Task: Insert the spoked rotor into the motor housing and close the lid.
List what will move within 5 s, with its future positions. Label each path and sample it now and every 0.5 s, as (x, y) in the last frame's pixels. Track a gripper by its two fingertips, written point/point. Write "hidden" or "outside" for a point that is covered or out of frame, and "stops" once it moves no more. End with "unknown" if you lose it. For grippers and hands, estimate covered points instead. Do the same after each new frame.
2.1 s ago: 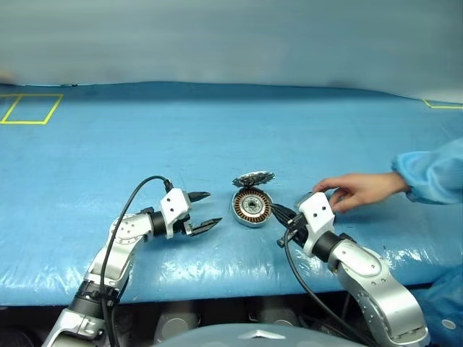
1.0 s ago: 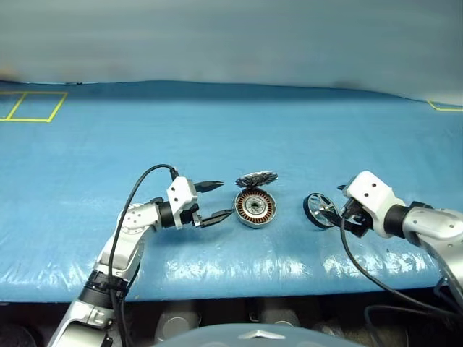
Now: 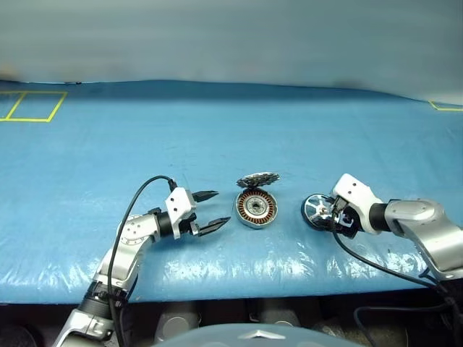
spoked rotor: (319, 212) (313, 214) (295, 211) (270, 205) (262, 197) (257, 199) (252, 200) stops
left gripper: (219, 193)/(231, 218) (219, 194)/(231, 219) (220, 194)/(231, 219) (220, 194)/(231, 219) (220, 194)/(231, 218) (221, 195)/(232, 220) (221, 195)/(233, 220) (221, 195)/(232, 220) (221, 194)/(233, 218) (223, 187)/(235, 209) (240, 172)/(246, 184)
right gripper: (325, 199)/(316, 217) (317, 207)/(309, 219) (299, 205)/(292, 216) (277, 200)/(268, 209) (267, 192)/(260, 202) (260, 194)/(254, 203) (260, 194)/(253, 208) (263, 189)/(250, 205) (252, 192)/(247, 200) (248, 196)/(247, 199) (257, 206)/(256, 208)

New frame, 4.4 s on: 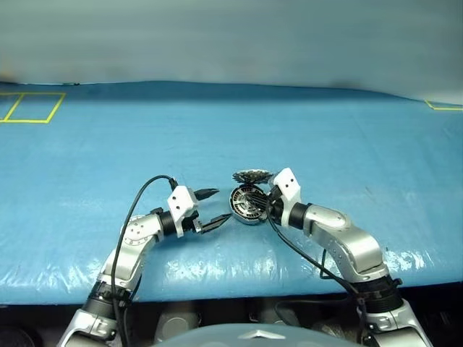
round motor lid: (254, 176) (255, 177) (255, 177) (255, 184) (254, 195) (252, 201) (250, 201) (250, 200) (245, 200) stops
left gripper: (220, 190)/(232, 214) (237, 175)/(244, 189) (253, 160)/(255, 164) (259, 174)/(259, 177) (259, 192)/(259, 195) (244, 198)/(243, 201) (224, 203)/(224, 205) (219, 208)/(219, 210) (219, 207)/(219, 210) (220, 207)/(220, 210) (223, 198)/(224, 201)
right gripper: (247, 194)/(245, 197) (256, 204)/(254, 207) (264, 214)/(262, 216) (274, 211)/(272, 214) (275, 204)/(272, 206) (275, 193)/(265, 199) (268, 187)/(248, 202) (258, 189)/(238, 210) (253, 189)/(235, 205) (251, 187)/(233, 201) (251, 188)/(233, 202)

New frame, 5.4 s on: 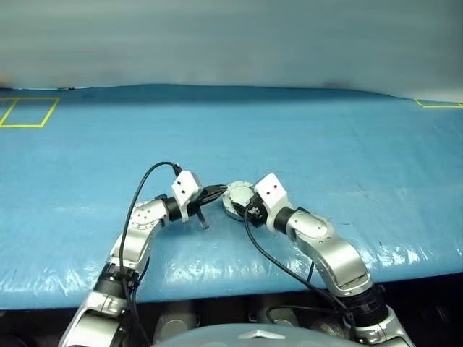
left gripper: (226, 186)/(227, 189) (226, 196)/(226, 198) (225, 205)/(225, 207) (228, 203)/(228, 205) (233, 201)/(233, 203) (234, 201)/(235, 203) (235, 201)/(236, 203) (235, 202)/(235, 204) (235, 202)/(235, 205) (232, 205)/(233, 208) (200, 170)/(201, 173)
right gripper: (250, 188)/(232, 202) (251, 189)/(233, 203) (252, 189)/(234, 203) (252, 189)/(234, 203) (252, 189)/(234, 203) (263, 185)/(242, 196) (275, 188)/(255, 190) (262, 212)/(259, 203) (260, 213)/(259, 203) (258, 211)/(257, 200) (260, 206)/(259, 195)

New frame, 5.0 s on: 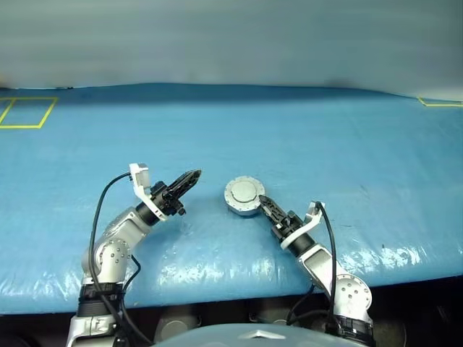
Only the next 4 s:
round motor housing: (245, 197) (221, 175) (213, 176) (209, 177) (211, 179) (209, 180) (180, 166) (165, 166) (160, 172)
round motor lid: (245, 193) (221, 173) (213, 174) (209, 175) (211, 178) (209, 179) (180, 165) (165, 164) (160, 169)
left gripper: (200, 170)/(201, 173) (183, 174)/(182, 183) (200, 176)/(197, 187) (213, 174)/(210, 186) (218, 168)/(215, 181) (215, 168)/(213, 180) (184, 155)/(183, 167) (171, 154)/(170, 168) (147, 158)/(147, 176)
right gripper: (260, 206)/(259, 195) (240, 186)/(238, 174) (233, 186)/(230, 175) (230, 187)/(226, 176) (230, 189)/(227, 178) (230, 188)/(226, 176) (237, 189)/(233, 179) (245, 190)/(242, 179) (245, 192)/(241, 180)

